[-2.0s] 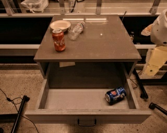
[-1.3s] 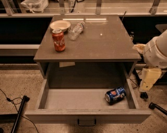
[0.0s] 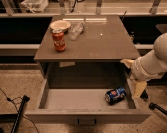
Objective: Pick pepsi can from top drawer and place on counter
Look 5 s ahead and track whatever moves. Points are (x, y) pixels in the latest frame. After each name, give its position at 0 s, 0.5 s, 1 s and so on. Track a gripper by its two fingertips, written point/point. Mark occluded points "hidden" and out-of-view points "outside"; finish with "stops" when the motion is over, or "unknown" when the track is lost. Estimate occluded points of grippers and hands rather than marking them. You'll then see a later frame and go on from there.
blue pepsi can: (116, 95) (116, 95) (116, 95) (116, 95) (116, 95) (116, 95) (116, 95) (116, 95) (117, 94) (120, 86) (123, 77)
robot gripper: (121, 61)/(134, 98) (115, 67)/(130, 102) (110, 72)/(127, 105) (107, 77)/(125, 107) (105, 81)/(122, 108) (105, 85)/(119, 107) (106, 88)/(117, 106) (108, 91)/(116, 103) (108, 89)/(116, 103) (111, 80)/(118, 95) (115, 71)/(121, 87)

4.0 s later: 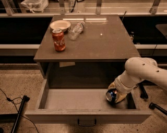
blue pepsi can: (117, 94) (120, 86) (123, 77) (126, 67) (128, 50) (126, 44) (123, 37) (115, 32) (108, 29) (104, 31) (99, 34)
robot gripper: (108, 89)/(116, 103) (111, 80)/(118, 95) (115, 71)/(121, 87) (118, 60)/(123, 77) (121, 42)/(124, 61) (118, 35)/(122, 54) (116, 29)/(119, 47) (107, 24)/(111, 42) (101, 21)/(105, 38) (97, 24)/(101, 39) (92, 27)/(96, 42)

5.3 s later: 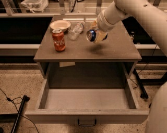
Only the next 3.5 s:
blue pepsi can: (97, 35) (96, 36) (95, 37) (94, 38) (93, 39) (91, 40) (92, 42) (92, 42)
robot gripper: (90, 29)/(94, 43) (89, 30)/(94, 44) (88, 31)/(94, 45) (87, 31)/(95, 47) (85, 27)/(97, 49) (84, 24)/(99, 52) (85, 20)/(102, 52) (85, 19)/(102, 52)

